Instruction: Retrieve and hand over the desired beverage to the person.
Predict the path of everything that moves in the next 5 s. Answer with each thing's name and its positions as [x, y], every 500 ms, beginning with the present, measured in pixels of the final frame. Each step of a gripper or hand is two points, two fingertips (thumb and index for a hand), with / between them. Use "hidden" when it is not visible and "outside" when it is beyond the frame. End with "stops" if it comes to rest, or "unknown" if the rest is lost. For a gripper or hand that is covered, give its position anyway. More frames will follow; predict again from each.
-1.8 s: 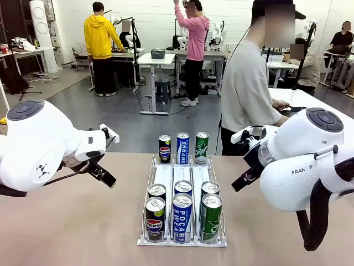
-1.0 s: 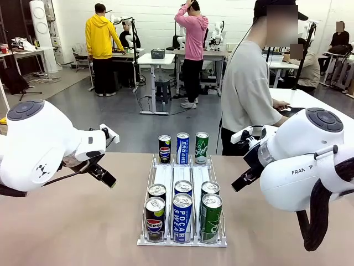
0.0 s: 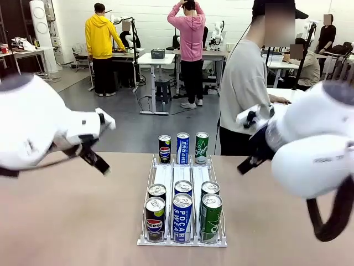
black serving tray: hidden hidden [282, 111] [272, 115] [234, 111] [216, 109] [198, 106] [185, 104] [180, 103] stops
hand on the left: outside outside [284, 114]/[284, 121] [250, 112]/[249, 121] [203, 105]/[201, 114] [184, 100]/[182, 110] [165, 95]/[162, 106] [150, 91]/[147, 102] [142, 92]/[141, 102] [136, 93]/[136, 104] [140, 94]/[138, 104]
hand on the right: [284, 103]/[290, 103] [281, 100]/[289, 101] [278, 98]/[287, 100] [278, 103]/[288, 108] [256, 104]/[263, 111] [245, 101]/[249, 110] [233, 99]/[236, 108] [225, 96]/[226, 106] [220, 95]/[221, 105] [215, 95]/[216, 104] [216, 95]/[218, 105]
robot's left gripper: [108, 176]/[91, 162] [90, 100]/[73, 87] [88, 88]/[70, 74] [53, 71]/[48, 72] outside outside stops
robot's right gripper: [259, 162]/[239, 174] [303, 87]/[271, 104] [305, 74]/[272, 91] [321, 82]/[307, 89] outside outside outside stops

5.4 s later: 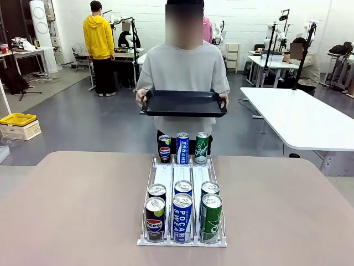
black serving tray: [184, 104] [188, 103] [191, 103] [193, 103] [194, 103] [193, 103] stops
black Pepsi can: [165, 149] [165, 149] [165, 149] [165, 149] [165, 149] [165, 145] [164, 128] [164, 99] [164, 90] [163, 102] [163, 135]
hand on the left: [147, 94]/[145, 103] [149, 109]/[148, 117] [152, 124]/[151, 131] [161, 132]/[154, 136] [171, 138]/[158, 139] [173, 135]/[158, 136] [172, 115]/[157, 118] [167, 84]/[156, 88] [164, 73]/[156, 78] [166, 86]/[156, 91] [170, 119]/[156, 123]
hand on the right: [220, 95]/[222, 105] [223, 96]/[225, 106] [226, 97]/[227, 106] [227, 97]/[228, 105] [228, 96]/[229, 105] [227, 97]/[229, 106] stops

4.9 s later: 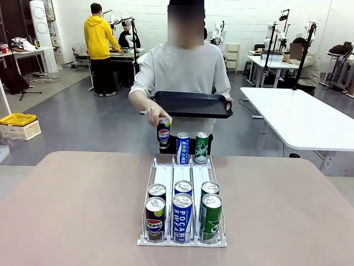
black serving tray: [192, 105] [190, 106] [189, 108] [182, 107] [179, 107] [179, 107] [182, 106] [184, 106] stops
black Pepsi can: [163, 133] [164, 141] [164, 149] [164, 149] [164, 149] [164, 149] [164, 149] [164, 149] hidden hidden hidden
hand on the left: [171, 120]/[157, 123] [165, 116]/[152, 123] [158, 112]/[148, 122] [145, 102]/[141, 112] outside outside [143, 100]/[140, 109] outside outside outside outside
hand on the right: [226, 99]/[228, 108] [225, 100]/[227, 109] [223, 101]/[225, 111] [217, 101]/[219, 111] [215, 101]/[216, 110] [215, 100]/[216, 109] [218, 99]/[219, 108] [220, 99]/[221, 108] stops
robot's left gripper: outside [41, 99]/[26, 101] [107, 153]/[76, 149] [111, 158]/[79, 153] [111, 158]/[79, 153] [133, 194]/[94, 187] [149, 212]/[109, 213] [165, 216]/[130, 218] [170, 213]/[137, 212] [171, 218]/[139, 214] [168, 215]/[137, 210]

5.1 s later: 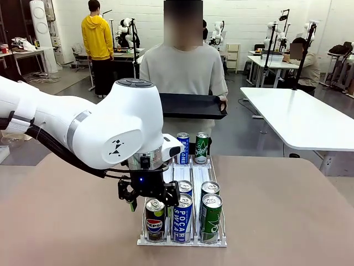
black Pepsi can: [155, 219] [155, 219] [155, 219] [155, 219] [155, 219] [154, 219] [154, 219] [152, 201] [151, 162] [153, 117] [155, 116]
black Pepsi can: hidden [157, 204] [157, 204] hidden hidden hidden hidden hidden [156, 219] stops
hand on the left: outside outside outside outside outside outside outside outside outside [141, 95]/[137, 106] [137, 101]/[134, 114]
hand on the right: [220, 99]/[222, 109] [220, 99]/[223, 109] [221, 99]/[223, 109] [221, 99]/[223, 109] [222, 99]/[223, 109] [222, 99]/[224, 109] [222, 99]/[224, 109] [222, 99]/[224, 109] [222, 97]/[224, 107] [223, 96]/[224, 106] [227, 103]/[228, 115]
robot's left gripper: [168, 214]/[136, 209] [166, 207]/[135, 203] [165, 209]/[134, 205] [165, 211]/[134, 209] [167, 210]/[137, 210] [164, 211]/[144, 211] [164, 211]/[145, 210] [164, 206]/[145, 204] [161, 154]/[139, 153] [165, 108]/[145, 106] [169, 106]/[151, 104]

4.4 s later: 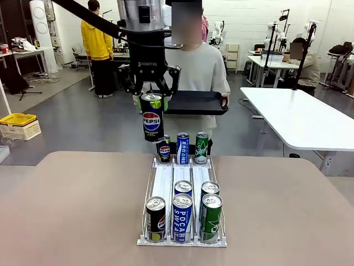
black serving tray: [184, 103] [182, 111] [181, 120] [179, 129] [177, 135] [178, 138] [179, 137] [180, 136] stops
black Pepsi can: [153, 117] [155, 116] [157, 114] [158, 114] [158, 114] [158, 113] [159, 113] [158, 113] [157, 120] stops
hand on the left: [142, 94]/[137, 104] [137, 100]/[135, 112] [133, 106]/[133, 120] [126, 114]/[127, 129] [119, 119]/[122, 134] [120, 122]/[122, 138] [121, 121]/[124, 137] [123, 119]/[126, 135] [126, 122]/[128, 137] stops
hand on the right: [222, 95]/[223, 104] [226, 101]/[228, 113] [230, 108]/[232, 122] [231, 116]/[233, 132] [230, 121]/[232, 138] [231, 123]/[233, 140] [231, 123]/[233, 139] [233, 123]/[236, 139] [236, 124]/[238, 141] stops
robot's left gripper: [164, 110]/[143, 109] [169, 105]/[151, 103] [168, 107]/[150, 105] [168, 107]/[150, 105] [168, 107]/[150, 105] [168, 108]/[151, 106] [169, 107]/[152, 106] [167, 108]/[151, 107] [165, 114]/[150, 113] [165, 114]/[149, 113] [169, 112]/[145, 109]

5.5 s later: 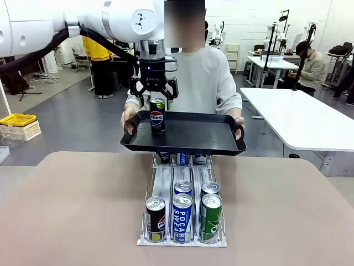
black serving tray: [183, 133] [184, 121] [183, 107] [181, 106] [182, 111] [185, 113] [186, 112] [187, 114] stops
black Pepsi can: [158, 116] [158, 106] [159, 94] [160, 94] [162, 100] [166, 102] [168, 101] [168, 103] stops
hand on the left: [128, 116]/[131, 132] [131, 109]/[133, 122] [136, 96]/[136, 108] [140, 95]/[139, 106] [143, 100]/[142, 110] [147, 102]/[146, 112] [149, 101]/[147, 111] [149, 104]/[142, 113] [166, 118]/[155, 124] [188, 135]/[172, 137] [190, 135]/[175, 137]
hand on the right: [236, 121]/[238, 137] [233, 109]/[236, 122] [227, 97]/[228, 108] [220, 97]/[221, 107] [218, 102]/[219, 112] [220, 104]/[221, 114] [222, 104]/[223, 114] [222, 107]/[223, 116] stops
robot's left gripper: [169, 110]/[144, 108] [151, 70]/[123, 67] [81, 103]/[57, 99] [73, 131]/[48, 126] [73, 129]/[48, 125] [24, 85]/[4, 87] outside outside stops

